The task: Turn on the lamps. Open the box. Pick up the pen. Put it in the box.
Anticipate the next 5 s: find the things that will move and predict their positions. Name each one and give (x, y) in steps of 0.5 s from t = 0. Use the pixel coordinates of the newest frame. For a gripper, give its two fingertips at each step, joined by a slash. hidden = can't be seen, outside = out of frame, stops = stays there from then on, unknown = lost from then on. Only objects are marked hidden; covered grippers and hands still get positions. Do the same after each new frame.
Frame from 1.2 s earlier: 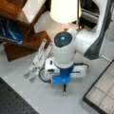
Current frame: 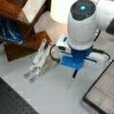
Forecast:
black pen with silver tip: (76, 71) (88, 73) (99, 76) (107, 79) (110, 84) (112, 88) (112, 90) (112, 92) (112, 94) (111, 93) (111, 93)
gripper: (78, 65)/(80, 66) (85, 66)/(88, 67) (104, 70)/(106, 71) (112, 72)/outside outside outside outside outside (112, 82)/outside (108, 77)/outside (106, 73)/outside

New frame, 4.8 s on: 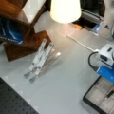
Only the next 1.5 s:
gripper: (107, 74)/outside (98, 68)/outside (81, 58)/(97, 67) (73, 51)/(88, 61)

